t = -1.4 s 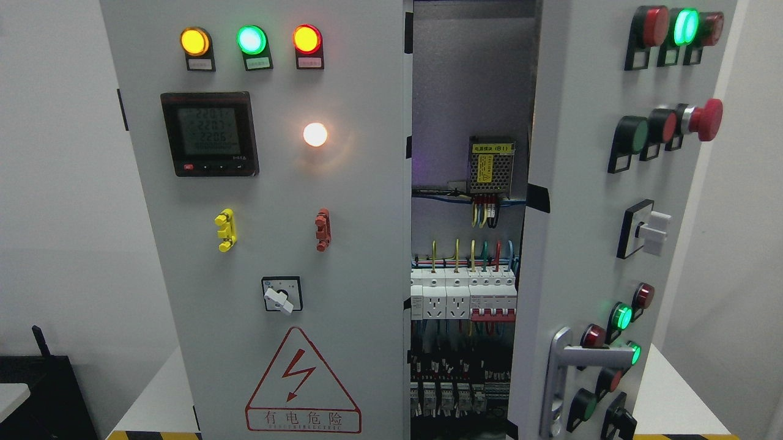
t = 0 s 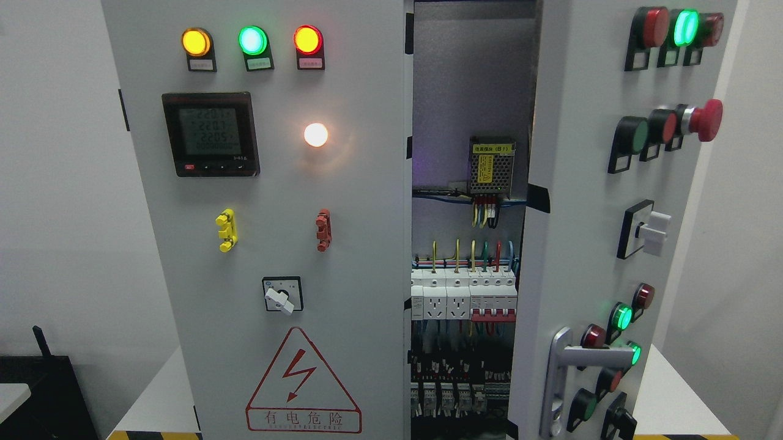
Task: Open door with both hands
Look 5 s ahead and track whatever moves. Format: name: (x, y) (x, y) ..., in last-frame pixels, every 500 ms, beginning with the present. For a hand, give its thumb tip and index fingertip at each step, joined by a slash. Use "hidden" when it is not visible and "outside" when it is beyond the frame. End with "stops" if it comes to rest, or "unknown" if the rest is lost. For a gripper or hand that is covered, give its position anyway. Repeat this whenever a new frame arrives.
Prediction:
left robot hand: outside outside outside outside outside outside outside (0, 361)/(44, 362) (0, 300)/(69, 299) (0, 266)/(109, 269) (5, 238)/(168, 247)

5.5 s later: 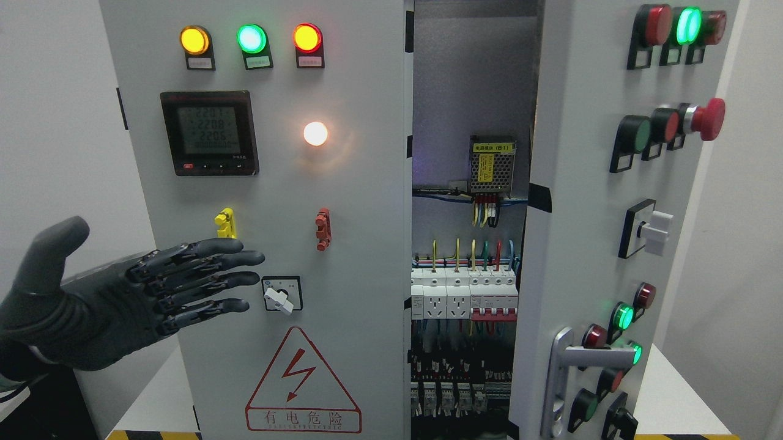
grey cabinet door with push buttons and lever handle: (626, 222) (626, 222) (626, 222) (626, 222) (626, 222) (626, 222) (650, 225) (679, 228) (708, 232) (720, 232) (723, 234)
left robot hand: (83, 225)/(241, 246) (187, 211)/(320, 241) (272, 200)/(389, 238) (357, 189)/(462, 232) (423, 179)/(522, 226) (466, 170)/(556, 220) (521, 166)/(612, 219) (580, 164)/(675, 220) (639, 161)/(739, 221) (725, 177)/(770, 240) (782, 208)/(782, 274)

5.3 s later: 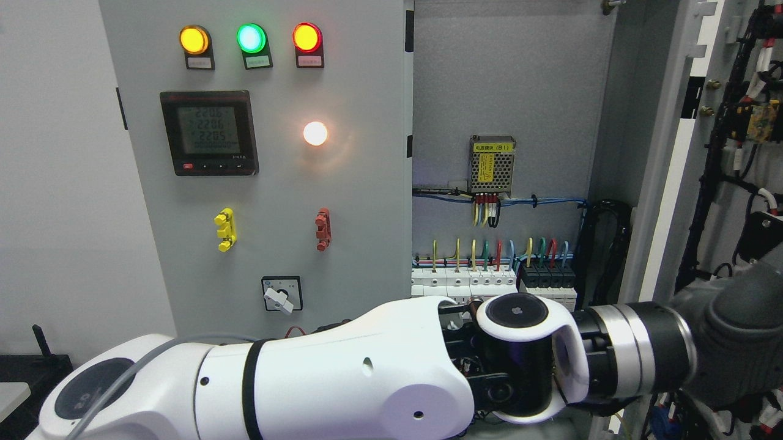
left robot hand: (782, 236)/(782, 306) (781, 225)/(782, 295) (779, 215)/(782, 284) (590, 251)/(680, 315) (393, 338)/(475, 383) (306, 398)/(382, 431) outside outside outside outside outside

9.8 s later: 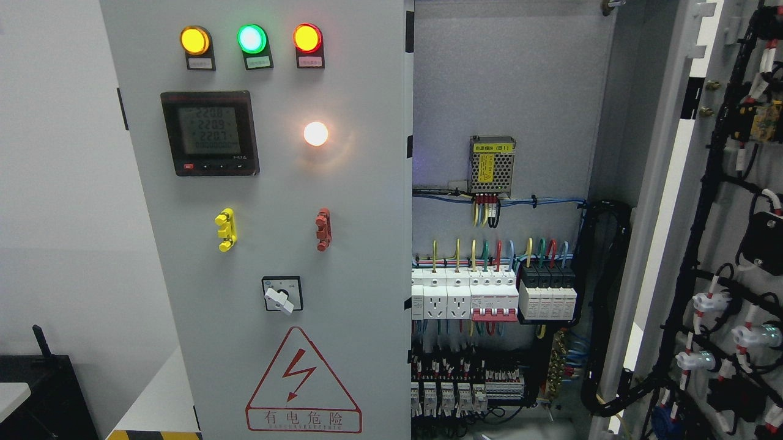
right robot hand: (507, 439)/(476, 434) (494, 439)/(464, 405) (482, 415)/(453, 383) (473, 388)/(447, 363) (464, 366)/(442, 347) (461, 358)/(437, 341) (456, 353)/(432, 339) (450, 349)/(426, 336) (444, 345)/(420, 333) (441, 342)/(415, 331) (439, 339)/(414, 328)

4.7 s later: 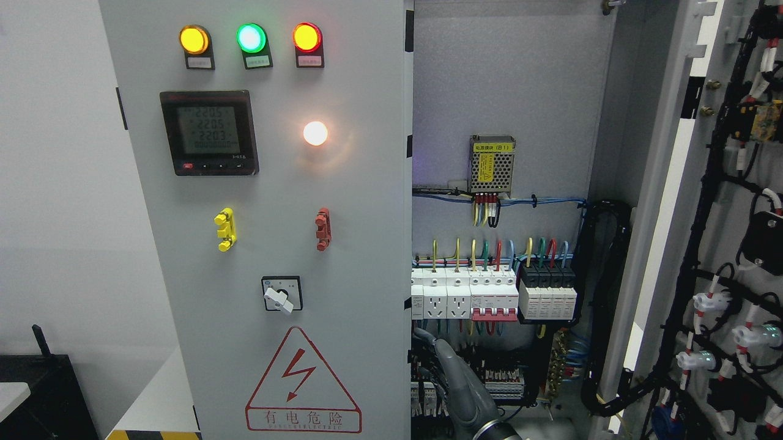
right robot hand: (439, 341)/(414, 330) (439, 338)/(414, 327) (437, 335)/(411, 326) (435, 334)/(408, 325) (434, 332)/(407, 324) (433, 330)/(406, 323) stops

